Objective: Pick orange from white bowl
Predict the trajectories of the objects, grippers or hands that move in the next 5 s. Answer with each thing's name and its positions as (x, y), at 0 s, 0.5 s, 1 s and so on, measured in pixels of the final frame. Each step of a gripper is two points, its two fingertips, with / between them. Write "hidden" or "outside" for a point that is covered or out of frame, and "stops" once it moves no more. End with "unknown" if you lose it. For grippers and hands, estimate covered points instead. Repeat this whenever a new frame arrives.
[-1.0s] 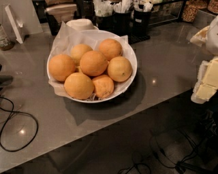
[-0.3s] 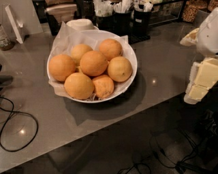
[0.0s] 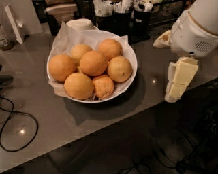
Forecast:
white robot gripper with cream fingers: (170, 100)/(154, 45) (145, 93)/(124, 40) (122, 82)/(96, 30) (107, 78)/(82, 27) (94, 78)/(71, 32) (92, 81)/(73, 36) (92, 81)/(77, 37) (96, 80)/(83, 39) (93, 77)/(84, 44) (94, 78)/(85, 45) (97, 81)/(89, 44)

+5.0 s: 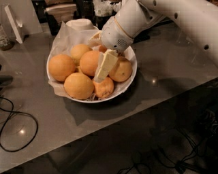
orange: (94, 63) (94, 63) (94, 63) (94, 63) (94, 63) (94, 63) (93, 63) (93, 63) (93, 64) (93, 55) (93, 47)
white robot gripper with cream fingers: (97, 81)/(89, 44) (98, 81)/(91, 45) (98, 81)/(92, 45) (96, 79)/(91, 48) (98, 81)/(92, 49) (96, 77)/(91, 50) (95, 76)/(92, 51) (95, 76)/(93, 52) (95, 77)/(94, 53) (94, 73)/(93, 42) (93, 68)/(92, 32)

